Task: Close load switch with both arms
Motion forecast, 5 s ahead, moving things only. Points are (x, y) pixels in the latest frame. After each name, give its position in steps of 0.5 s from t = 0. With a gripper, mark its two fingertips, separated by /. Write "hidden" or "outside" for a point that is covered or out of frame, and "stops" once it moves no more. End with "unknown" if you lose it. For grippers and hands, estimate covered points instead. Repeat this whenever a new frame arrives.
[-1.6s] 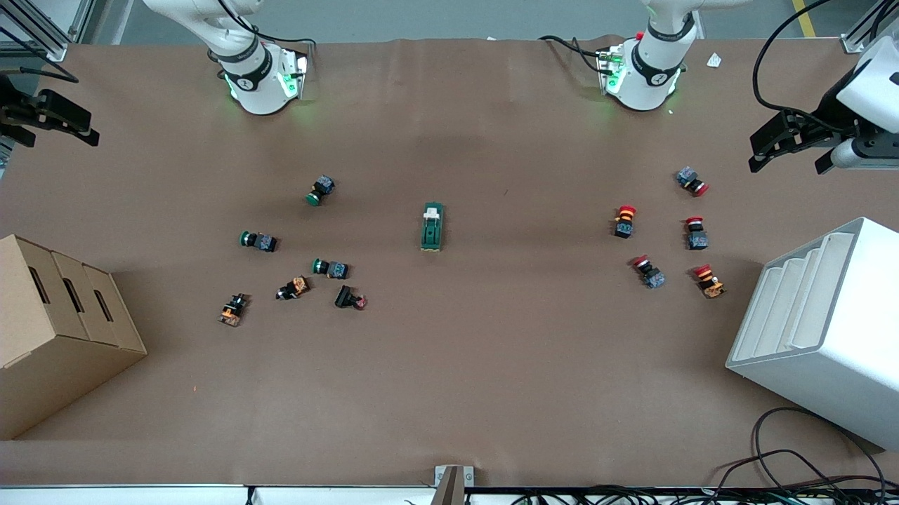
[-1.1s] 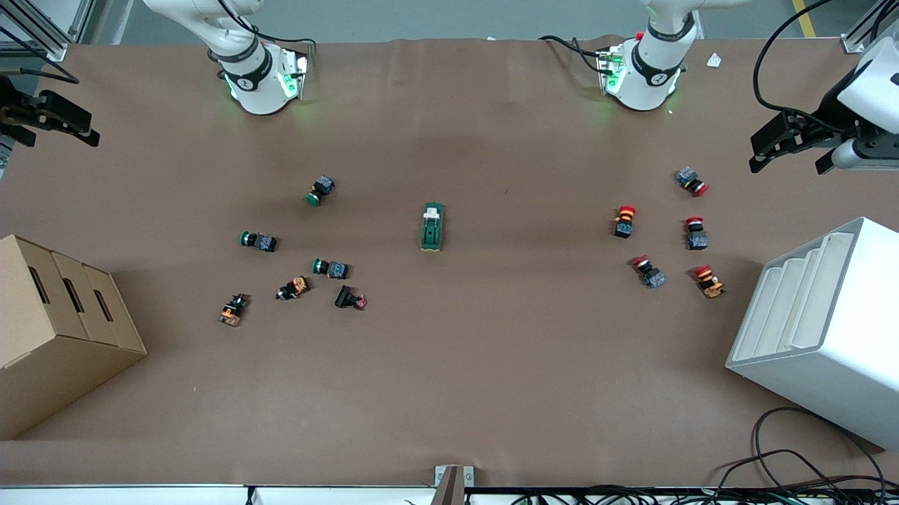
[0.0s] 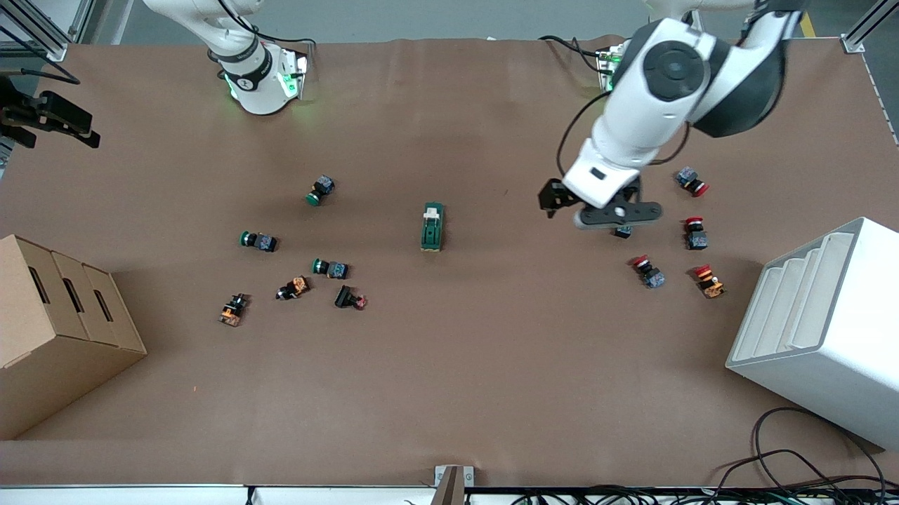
robot's left gripper: (551, 215)/(598, 211) (490, 208)/(531, 199) (452, 204)/(488, 193) (429, 192)/(464, 184) (424, 199)/(458, 197) (421, 207)/(455, 208) stops
robot's right gripper: (37, 143)/(97, 142) (29, 142)/(90, 142) (25, 146)/(86, 147) (27, 176)/(86, 178) (61, 192)/(114, 199) (176, 197)/(217, 218) (292, 211)/(323, 237) (371, 216)/(396, 241) (409, 209)/(432, 232) (422, 210)/(444, 232) (425, 212)/(447, 233)

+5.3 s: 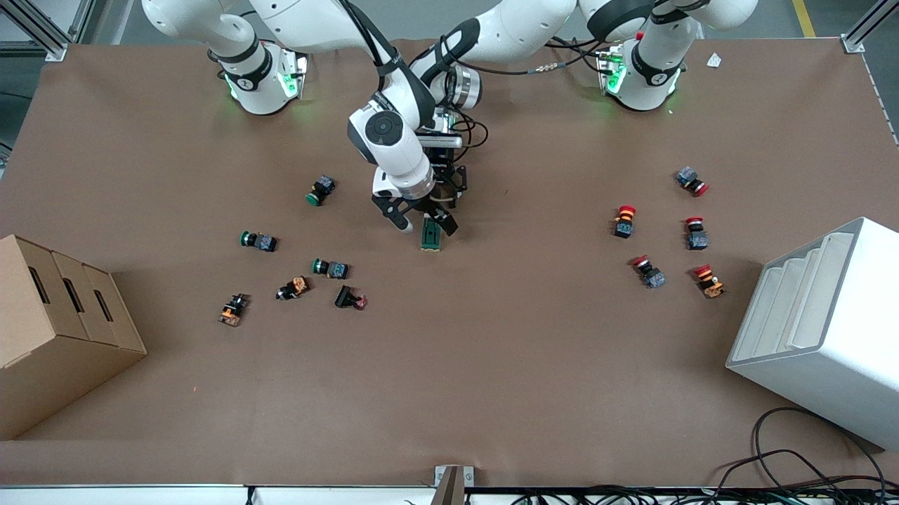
white lever of green load switch: (431, 215) (431, 221) (431, 226) hidden hidden (430, 244) stops
robot's left gripper: (420, 206)/(454, 208) (420, 206)/(454, 208) (420, 206)/(454, 208) (420, 207)/(453, 208) (420, 206)/(453, 208) (420, 207)/(454, 207) (426, 211)/(459, 205) (421, 218)/(454, 203) (430, 225)/(466, 205) (493, 235)/(539, 214) (550, 241)/(604, 223)
robot's right gripper: (429, 211)/(451, 232) (429, 212)/(450, 234) (425, 235)/(445, 259) (430, 245)/(450, 268) (428, 250)/(449, 274) (345, 259)/(375, 281) (221, 253)/(262, 265) (104, 220)/(152, 224) (36, 217)/(91, 221) (19, 216)/(76, 219) (19, 203)/(77, 206)

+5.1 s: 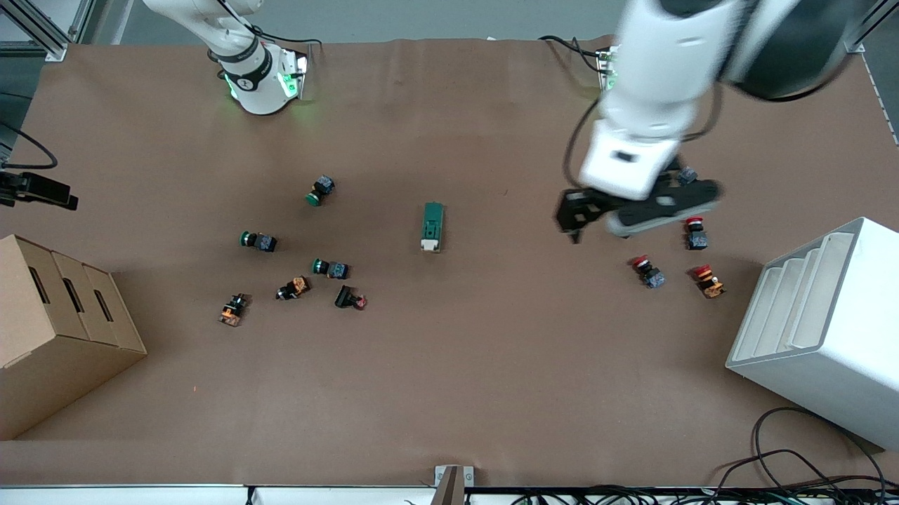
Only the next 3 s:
robot's left gripper: (575, 239)/(630, 223) (686, 210)/(748, 205) (761, 179)/(828, 179) (788, 181)/(855, 181) (790, 164)/(856, 165) (786, 170)/(852, 171) (779, 167)/(843, 169)
robot's right gripper: (16, 201)/(74, 204) (14, 173)/(72, 175) (13, 139)/(72, 140) (13, 136)/(73, 137) (11, 134)/(70, 138) (11, 138)/(69, 141) (13, 143)/(73, 143)

